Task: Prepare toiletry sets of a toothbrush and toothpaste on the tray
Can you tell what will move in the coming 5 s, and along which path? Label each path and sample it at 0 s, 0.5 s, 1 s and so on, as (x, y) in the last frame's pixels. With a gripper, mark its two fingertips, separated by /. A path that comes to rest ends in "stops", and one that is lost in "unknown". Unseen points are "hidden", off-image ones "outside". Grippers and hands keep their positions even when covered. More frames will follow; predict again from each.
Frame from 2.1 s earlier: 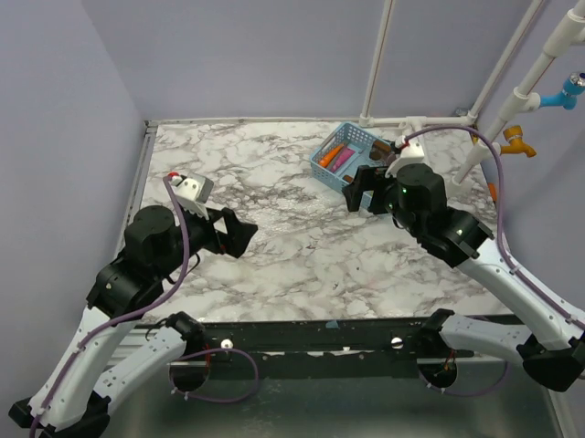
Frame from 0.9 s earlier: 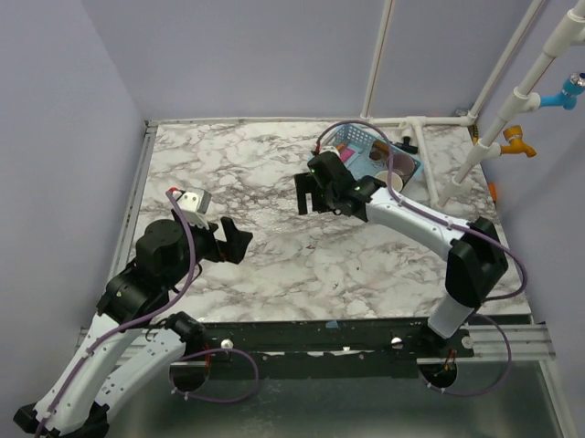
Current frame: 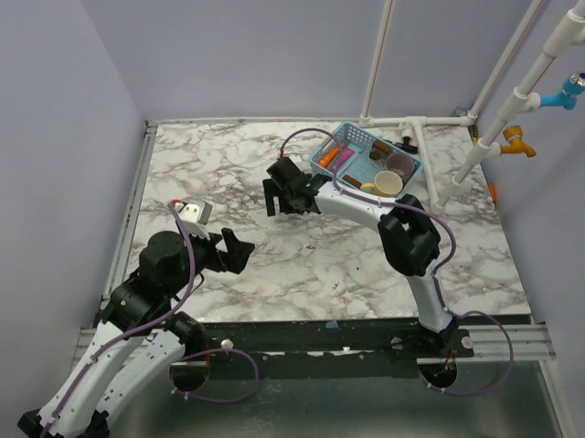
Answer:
clear textured oval tray: (309, 239) (309, 239) (309, 239) (309, 239) (309, 239) (314, 246) (322, 255) stops
robot's right gripper: (271, 211)/(299, 206) (271, 217)/(298, 211) (272, 221)/(299, 214) (275, 226)/(302, 219) (286, 239)/(314, 233) (298, 252)/(327, 248) (307, 263)/(337, 259) (276, 236)/(306, 231) (277, 206)/(301, 205) (283, 206)/(301, 206) (289, 215)/(305, 214)

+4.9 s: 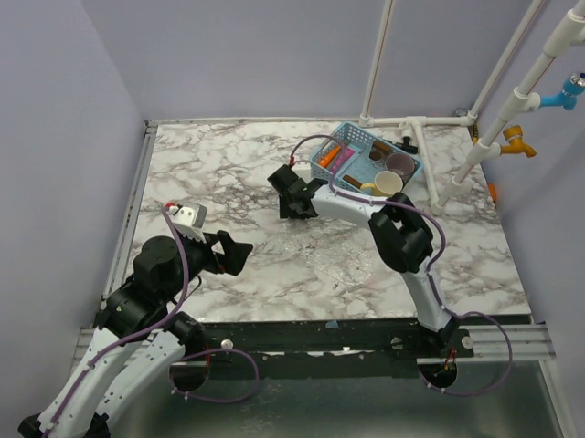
clear textured oval tray: (324, 255) (326, 256) (326, 264) (326, 275) stops
robot's right gripper: (288, 214)/(305, 213) (287, 225)/(304, 223) (277, 242)/(293, 237) (271, 260)/(287, 252) (273, 262)/(291, 254) (280, 219)/(301, 214) (346, 182)/(368, 187) (395, 178)/(414, 188) (409, 180)/(422, 188) stops

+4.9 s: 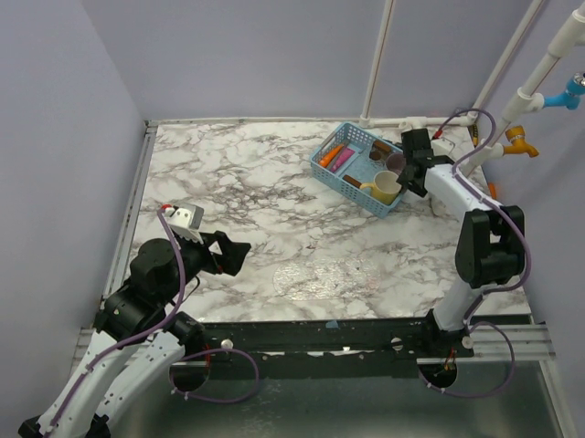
light blue plastic basket: (366, 169) (366, 169) (364, 169) (354, 171) (333, 184) (322, 195) stops
yellow mug: (385, 187) (384, 187) (382, 187) (376, 187) (361, 195) (352, 202) stops
mauve mug with black handle: (399, 167) (398, 167) (397, 167) (388, 166) (364, 172) (348, 179) (346, 180) (346, 180) hidden hidden hidden
clear holder with brown wooden ends: (367, 164) (367, 164) (365, 162) (355, 166) (332, 179) (319, 190) stops
robot's right gripper: (409, 184)/(419, 191) (408, 183)/(416, 188) (406, 186)/(408, 187) (399, 183)/(400, 183) (379, 184)/(380, 184) (364, 187)/(365, 187) (360, 176)/(372, 178) (352, 175)/(367, 176) (335, 193)/(350, 192) (332, 204)/(343, 203) (338, 202)/(339, 202)

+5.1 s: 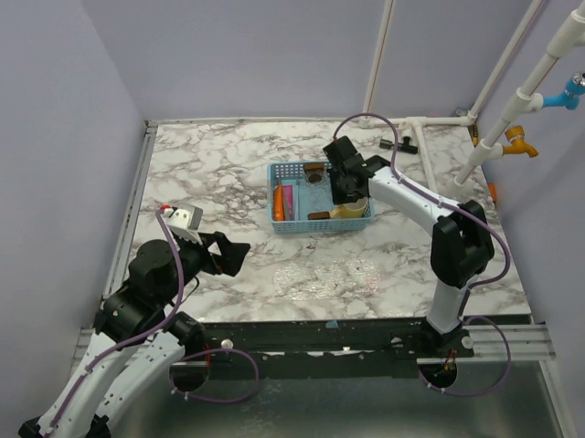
yellow mug: (353, 203) (355, 203) (349, 192) (326, 216) (308, 239) (295, 259) (288, 271) stops
robot's left gripper: (218, 235)/(248, 244) (218, 235)/(248, 244) (218, 235)/(248, 244) (217, 236)/(248, 245) (212, 236)/(243, 243) (206, 236)/(238, 241) (199, 238)/(231, 242) (194, 238)/(226, 241) stops
robot's right gripper: (339, 202)/(339, 202) (342, 201)/(342, 201) (338, 186)/(338, 186) (316, 208)/(316, 208) (296, 235)/(296, 235) (286, 254)/(286, 254) (278, 266)/(278, 266) (274, 270)/(276, 269) (264, 264)/(274, 260) (281, 230)/(294, 226) (321, 179)/(334, 178)

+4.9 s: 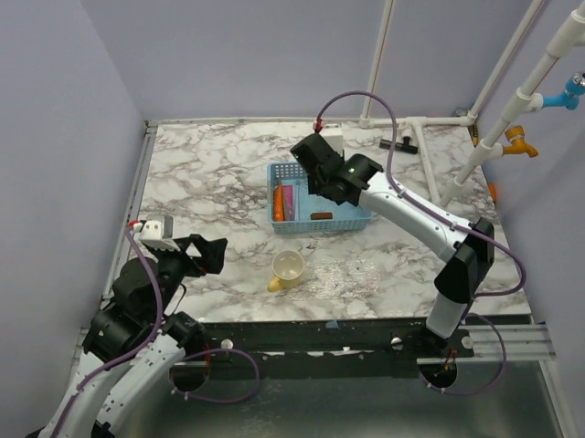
mauve mug with black handle: hidden (346, 180) (346, 182) (346, 182) (346, 179) (349, 179) (356, 167) (363, 185) (358, 227) (367, 261) (368, 270)
robot's right gripper: (318, 183)/(331, 182) (332, 170)/(345, 171) (331, 166)/(343, 167) (333, 167)/(340, 169) (335, 168)/(335, 168) (338, 168)/(338, 168) (348, 154)/(348, 154) (356, 169)/(356, 169) (345, 213)/(345, 213) (356, 249)/(356, 249) (355, 258)/(355, 258)

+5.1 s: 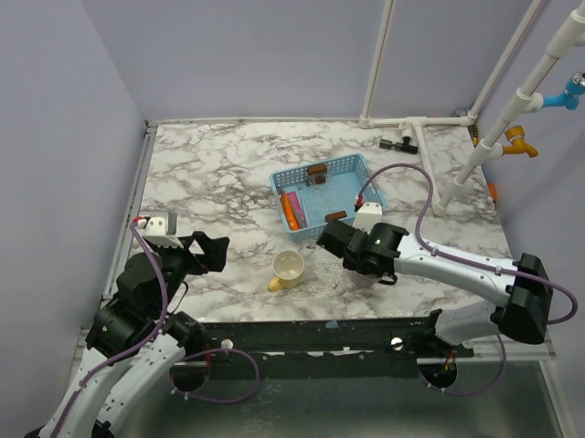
robot's right gripper: (356, 257)/(356, 257) (356, 260)/(356, 260) (355, 261)/(355, 261) (347, 256)/(356, 257) (331, 229)/(344, 229) (323, 196)/(339, 193) (311, 193)/(328, 189) (310, 195)/(325, 191) (311, 198)/(324, 195) (314, 197)/(319, 195) (315, 190)/(320, 188)

